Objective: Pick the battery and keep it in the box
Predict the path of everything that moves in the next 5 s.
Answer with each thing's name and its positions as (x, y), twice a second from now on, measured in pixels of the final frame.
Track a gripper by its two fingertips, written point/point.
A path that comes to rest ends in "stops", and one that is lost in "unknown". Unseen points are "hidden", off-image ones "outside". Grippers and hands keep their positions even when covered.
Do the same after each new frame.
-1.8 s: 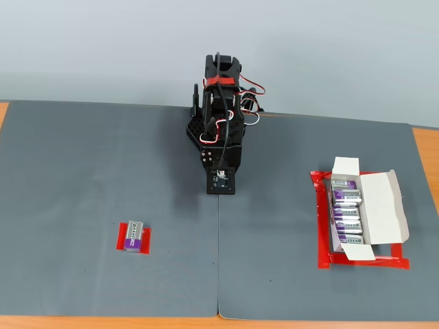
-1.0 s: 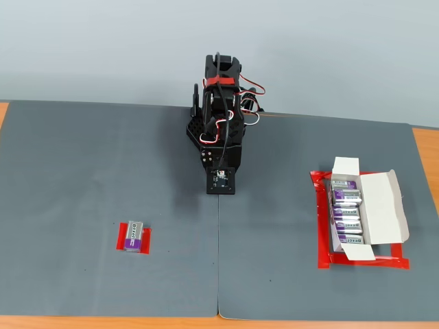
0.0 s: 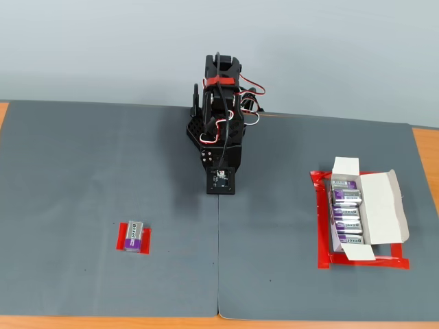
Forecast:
black robot gripper: (217, 180)/(223, 180) (217, 180)/(223, 180) (216, 180)/(222, 181) (203, 184)/(209, 185) (175, 200)/(181, 201) (150, 216)/(158, 218) (131, 221)/(150, 226) (115, 223)/(145, 232) (111, 226)/(143, 235) (112, 229)/(142, 237) (112, 231)/(142, 239)

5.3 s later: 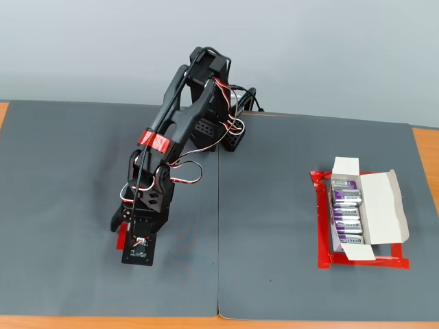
purple and silver 9V battery: (134, 236) hidden hidden hidden (216, 219) (316, 199) (358, 178) (377, 191) (366, 206) (361, 210) (351, 220)
black robot gripper: (113, 232)/(142, 239) (120, 234)/(142, 238) (126, 232)/(141, 235) (137, 221)/(155, 224) (202, 221)/(227, 219) (301, 208)/(320, 194) (344, 187)/(356, 173) (368, 202)/(372, 185) (359, 217)/(361, 202) (355, 220)/(357, 204) (355, 223)/(357, 204)

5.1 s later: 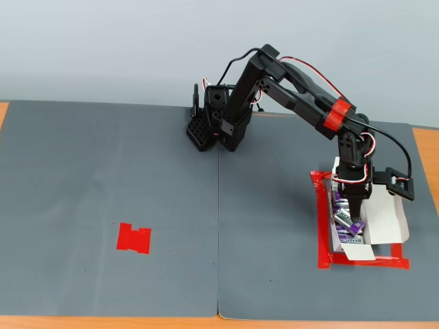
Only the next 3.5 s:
black robot gripper: (355, 223)/(357, 204) (328, 207)/(330, 200) (256, 200)/(262, 200) (214, 189)/(220, 191) (220, 197)/(226, 198) (222, 200)/(228, 201) (223, 192)/(228, 192) (224, 183)/(229, 183)

